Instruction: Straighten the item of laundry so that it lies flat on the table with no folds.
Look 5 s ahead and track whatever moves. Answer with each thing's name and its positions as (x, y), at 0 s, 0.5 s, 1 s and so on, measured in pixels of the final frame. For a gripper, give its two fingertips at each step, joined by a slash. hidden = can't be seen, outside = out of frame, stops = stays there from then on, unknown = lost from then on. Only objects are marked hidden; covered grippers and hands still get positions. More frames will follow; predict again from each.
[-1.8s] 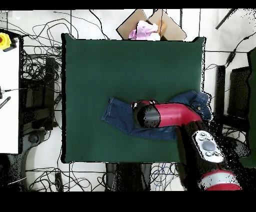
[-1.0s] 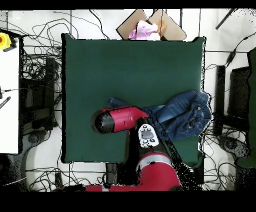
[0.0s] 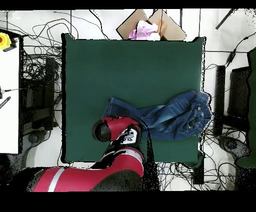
gripper: (115, 118)/(121, 118) (115, 117)/(122, 117) (119, 111)/(126, 111) (120, 103)/(127, 104) (125, 99)/(126, 99) (123, 99)/(126, 99) (118, 99)/(125, 100) (119, 97)/(126, 98) (122, 102)/(129, 102) (123, 103)/(127, 104) (121, 103)/(121, 103)

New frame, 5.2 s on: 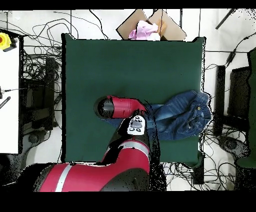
gripper: (120, 101)/(120, 101) (111, 95)/(111, 95) (106, 91)/(106, 91) (102, 91)/(108, 92) (99, 88)/(106, 89) (101, 93)/(109, 94) (109, 102)/(116, 104) (115, 106)/(121, 107) (116, 105)/(123, 106) (119, 107)/(119, 107) (118, 108)/(118, 108)

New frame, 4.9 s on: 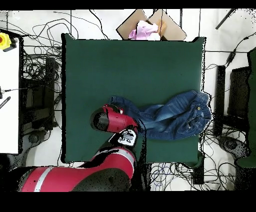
gripper: (118, 108)/(118, 108) (116, 105)/(116, 106) (116, 105)/(116, 105) (116, 105)/(116, 105) (116, 105)/(116, 105) (116, 105)/(116, 105) (111, 105)/(111, 105) (106, 101)/(107, 102) (103, 98)/(110, 100) (108, 99)/(115, 101) (119, 104)/(126, 106)

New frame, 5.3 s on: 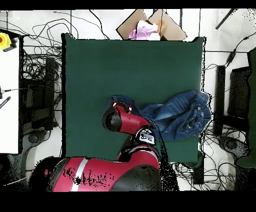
blue jeans: (163, 117) (163, 117) (163, 117) (163, 117) (163, 117) (163, 117) (163, 117) (162, 116) (161, 115) (159, 114) (156, 112)
gripper: (122, 103)/(128, 104) (122, 102)/(127, 103) (125, 102)/(125, 102) (125, 102)/(125, 102) (125, 102)/(125, 102) (124, 101)/(124, 101) (123, 101)/(123, 101) (121, 99)/(121, 99) (119, 97)/(119, 97) (116, 94)/(116, 94) (107, 90)/(107, 90)

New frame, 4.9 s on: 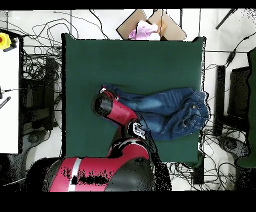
blue jeans: (157, 113) (150, 109) (144, 107) (141, 105) stops
gripper: (110, 92)/(110, 92) (101, 88)/(101, 88) (91, 86)/(91, 86) (89, 89)/(89, 89) (94, 86)/(100, 89) (102, 88)/(108, 93) (96, 91)/(103, 96) (101, 108)/(107, 111) (117, 130)/(123, 132) (128, 137)/(134, 140) (131, 135)/(138, 138)

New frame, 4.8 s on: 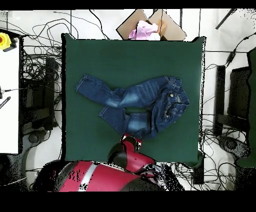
blue jeans: (140, 104) (140, 104) (140, 104) (140, 104) (140, 104) (140, 104) (140, 104) (138, 104) (132, 105) (127, 106) (127, 106)
gripper: (132, 134)/(139, 137) (125, 140)/(132, 142) (121, 138)/(128, 140) (124, 124)/(130, 126) (123, 124)/(129, 126) (125, 125)/(125, 125) (124, 124)/(124, 124) (120, 124)/(120, 124) (103, 123)/(103, 123) (96, 123)/(96, 123) (97, 126)/(99, 127)

